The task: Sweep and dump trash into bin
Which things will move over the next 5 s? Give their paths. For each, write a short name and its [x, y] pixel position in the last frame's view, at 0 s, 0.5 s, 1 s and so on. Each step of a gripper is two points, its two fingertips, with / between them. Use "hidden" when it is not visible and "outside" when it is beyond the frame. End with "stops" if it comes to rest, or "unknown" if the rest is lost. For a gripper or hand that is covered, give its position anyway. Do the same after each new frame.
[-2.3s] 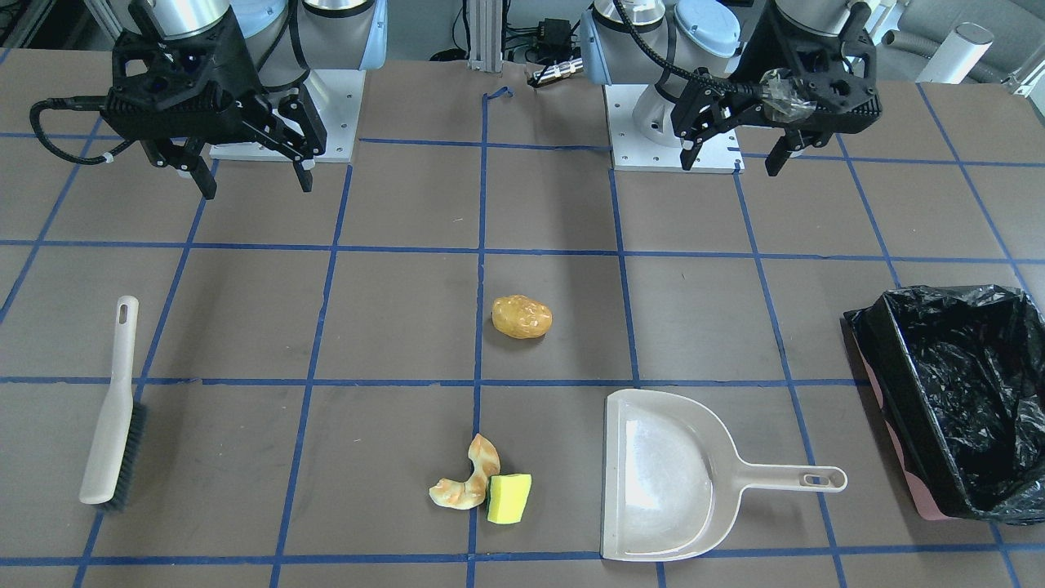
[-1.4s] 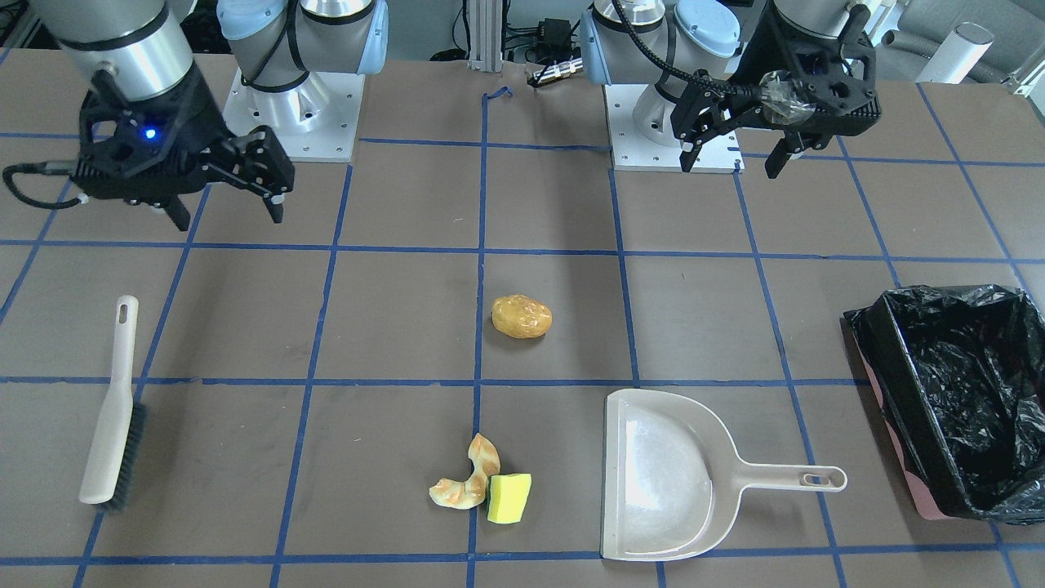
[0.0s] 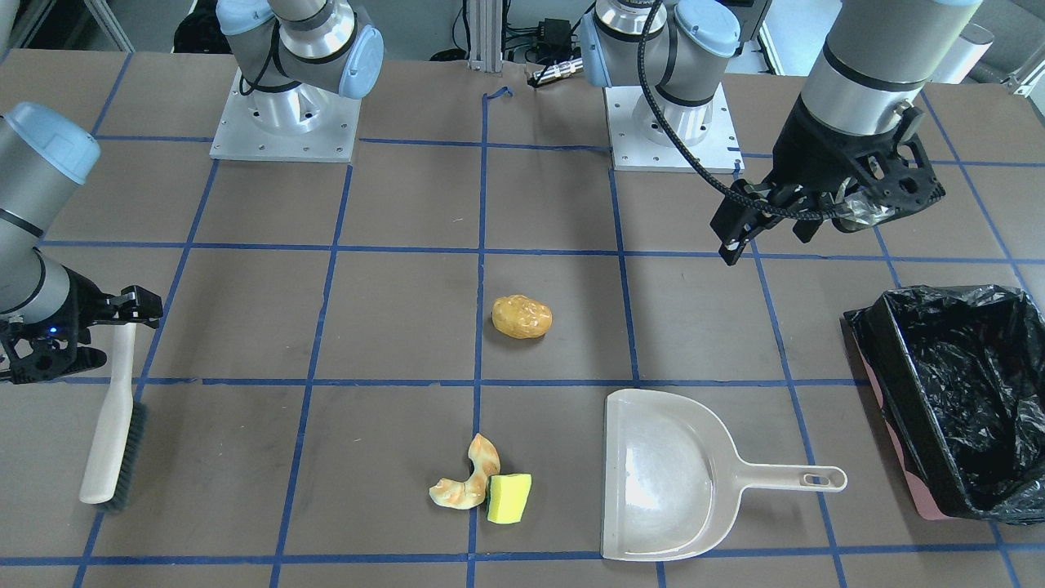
white hand brush: [114, 408] [114, 408] [117, 408] [124, 408] [123, 408] [210, 402] [299, 409] [361, 415] [379, 420] [396, 424] [409, 427]
robot's left gripper: [794, 240]/[727, 260] [803, 277]/[750, 312] [808, 286]/[779, 337] [803, 320]/[796, 380] [789, 367]/[798, 431] [794, 416]/[806, 485] [786, 445]/[796, 514] [773, 450]/[781, 518] [771, 454]/[778, 515] [777, 481]/[780, 505] [776, 479]/[780, 503]
robot's right gripper: [156, 324]/[92, 338] [159, 323]/[100, 335] [153, 326]/[110, 334] [142, 329]/[123, 332] [144, 324]/[124, 326] [236, 308]/[216, 308] [341, 306]/[322, 304] [385, 321]/[366, 319] [399, 335]/[381, 332] [422, 333]/[404, 330] [436, 333]/[418, 330]

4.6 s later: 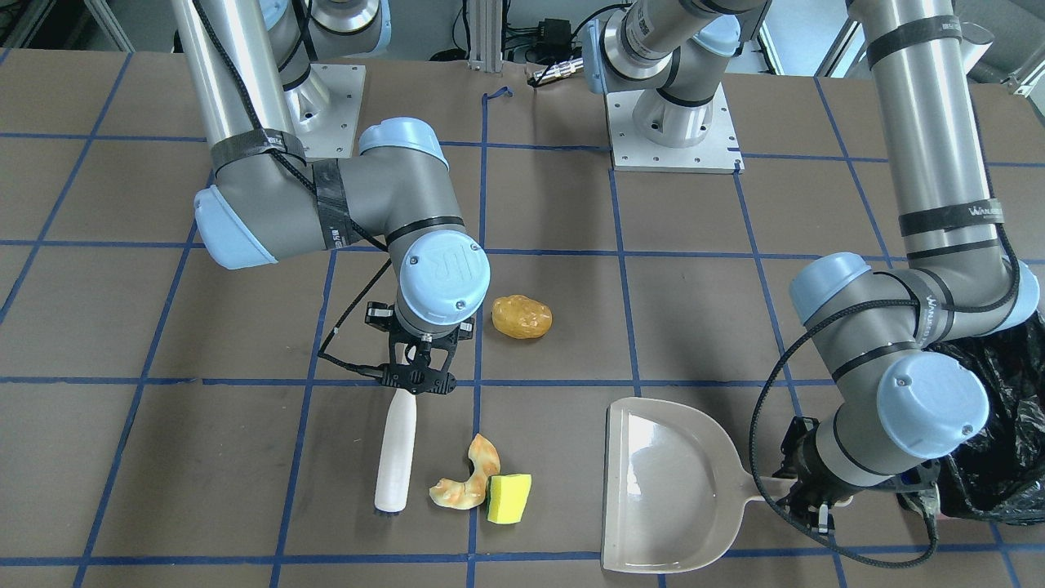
white hand brush: [398, 425] [410, 427] [422, 430] [451, 433] [497, 435] [541, 438] [574, 435] [611, 428] [625, 421] [542, 410] [504, 361]
white dustpan: [696, 485] [694, 484] [693, 484] [692, 484] [692, 485] [692, 487] [692, 487] [692, 487] [692, 487] [689, 485] [681, 445]
curved croissant piece: [469, 475] [469, 475] [470, 475] [491, 473] [530, 468] [569, 464] [594, 461] [659, 474] [691, 480] [688, 479] [681, 440]
yellow sponge: [509, 498] [509, 498] [509, 498] [523, 501] [548, 505] [574, 509] [607, 505] [651, 521] [671, 529] [668, 529] [659, 487]
robot's left gripper: [778, 481]/[780, 505] [776, 478]/[780, 502] [774, 472]/[778, 496] [775, 473]/[779, 497] [775, 474]/[780, 498] [774, 474]/[778, 498] [773, 475]/[777, 498] [773, 475]/[777, 499] [773, 475]/[777, 499] [773, 474]/[776, 498] [757, 455]/[760, 478]
robot's right gripper: [424, 333]/[407, 330] [437, 334]/[419, 331] [445, 339]/[427, 336] [475, 346]/[458, 343] [514, 347]/[497, 345] [559, 350]/[542, 347] [591, 347]/[574, 345] [636, 343]/[619, 340] [645, 339]/[628, 337] [576, 319]/[558, 315] [488, 254]/[470, 250]

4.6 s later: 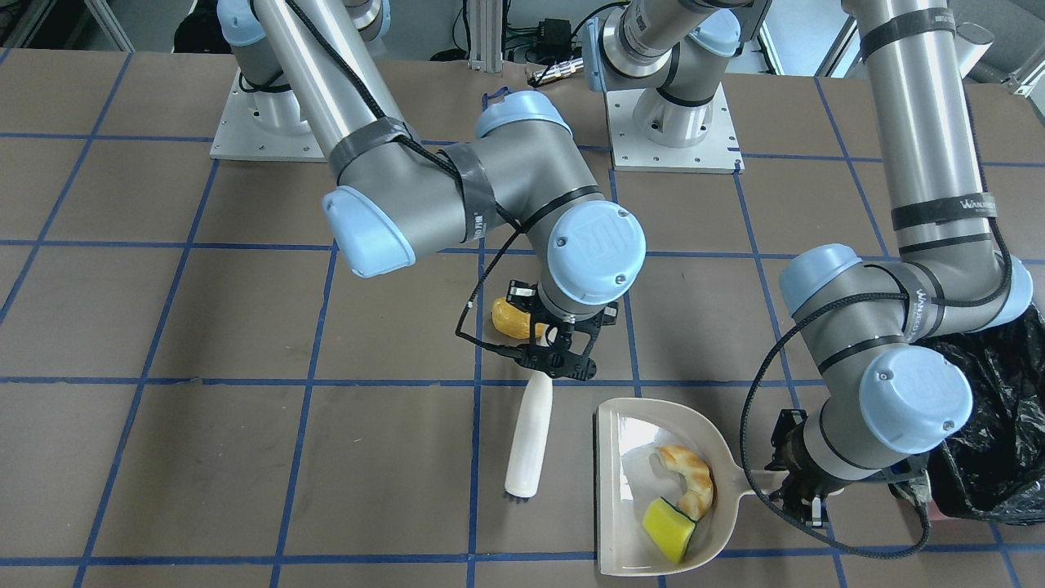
white hand brush: [532, 408] [500, 355] [468, 302] [448, 262] [465, 264] [479, 270] [500, 277] [550, 289] [574, 301] [527, 313] [480, 326]
white dustpan: [689, 485] [680, 440] [670, 394] [660, 353] [647, 327] stops
golden potato-like lump: [521, 317] [521, 317] [521, 317] [521, 317] [521, 317] [525, 317] [537, 321] [580, 344] [610, 361] stops
curved croissant piece: [687, 479] [680, 435] [672, 391] [663, 352] [650, 328] stops
yellow sponge: [668, 529] [658, 482] [648, 435] [638, 392] [627, 365] [625, 360] [627, 359] [632, 359] stops
robot's left gripper: [770, 473]/[774, 497] [755, 450]/[758, 474] [753, 403]/[755, 425] [738, 348]/[738, 369] [721, 322]/[721, 341] stops
robot's right gripper: [566, 314]/[547, 310] [477, 245]/[459, 242] [441, 193]/[424, 192] [465, 186]/[448, 185] [474, 190]/[458, 189] [481, 197]/[466, 195] [513, 211]/[498, 209] [565, 226]/[550, 223] [609, 238]/[594, 236] [579, 233]/[564, 230] [516, 241]/[499, 238]

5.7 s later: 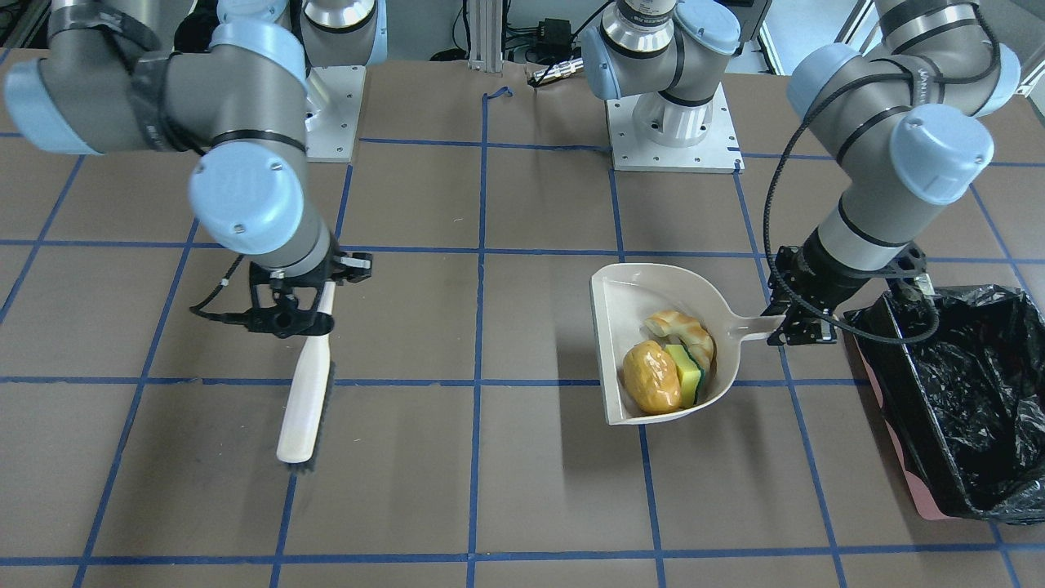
white hand brush: [309, 374] [187, 415] [130, 432] [113, 433] [113, 429] [113, 425] stops
white dustpan: [686, 341] [779, 328] [873, 318] [968, 309] [1008, 320] [1043, 332] [1043, 355] [1043, 376] hidden hidden hidden
golden potato-like lump: [651, 377] [744, 368] [831, 357] [914, 345] [973, 349] [1029, 353] [1037, 374] [1041, 395] [1002, 427] [970, 454] [970, 454]
curved croissant piece: [686, 338] [774, 324] [864, 316] [955, 312] hidden hidden hidden hidden hidden [939, 359] [939, 359]
yellow sponge: [681, 372] [775, 363] [865, 353] [950, 343] hidden hidden hidden hidden hidden [954, 418] [954, 418]
robot's left gripper: [766, 323]/[772, 344] [866, 316]/[874, 339] [959, 317]/[966, 340] outside outside outside outside outside outside outside outside
robot's right gripper: [342, 279]/[322, 278] [217, 327]/[197, 326] [160, 355]/[140, 355] [149, 351]/[130, 351] [149, 346]/[129, 346] [146, 342]/[127, 342] [154, 343]/[116, 344] [158, 343]/[90, 343] [122, 320]/[41, 317] [75, 253]/outside [184, 206]/[86, 201]

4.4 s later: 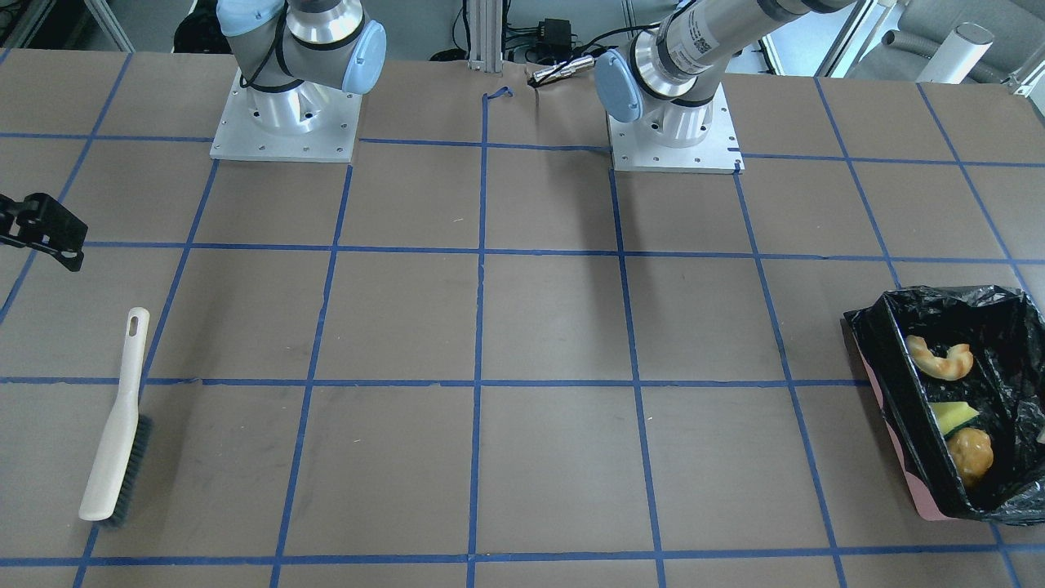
white dustpan: hidden hidden [1041, 362] [987, 359] [887, 385] [785, 412] [716, 430] [682, 436] [680, 446] [683, 457] [687, 468]
robot's left gripper: outside outside outside outside [1004, 415]/[1008, 445] [883, 432]/[883, 460] [785, 454]/[784, 478] [763, 451]/[762, 473] [765, 458]/[764, 480] [768, 470]/[767, 493] [775, 483]/[774, 506]
robot's right gripper: [78, 267]/outside [154, 210]/[55, 204] [271, 196]/[181, 188] [300, 181]/[210, 181] [300, 206]/[209, 210] stops

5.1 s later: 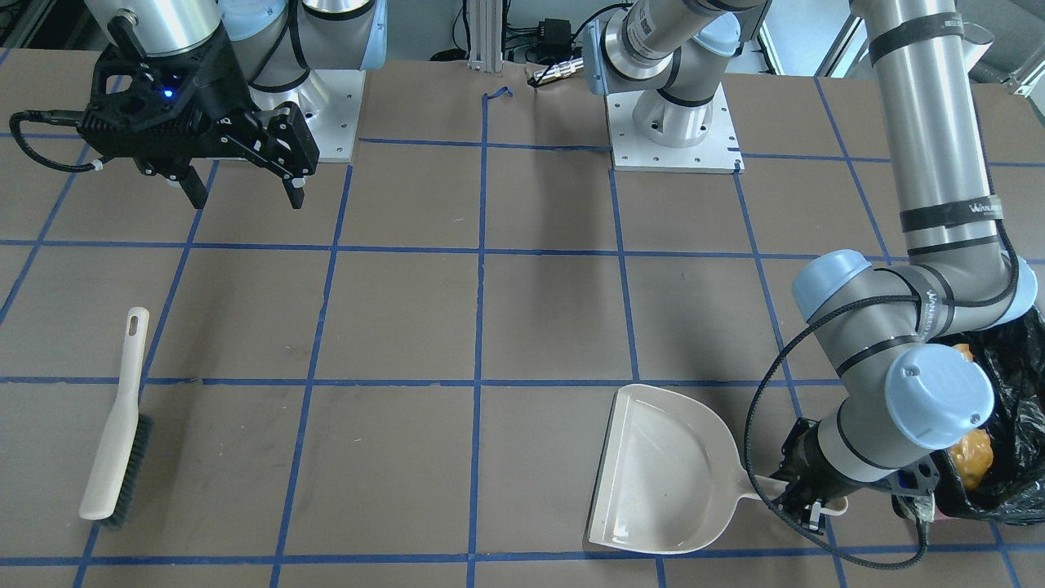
robot's left gripper: [774, 484]/[774, 507] [768, 485]/[768, 508] [775, 486]/[776, 509] [780, 489]/[782, 513] [771, 480]/[774, 513] [772, 469]/[774, 503] [773, 457]/[772, 491] [789, 438]/[782, 474] [847, 411]/[822, 454] [840, 362]/[786, 414] [830, 314]/[757, 343]

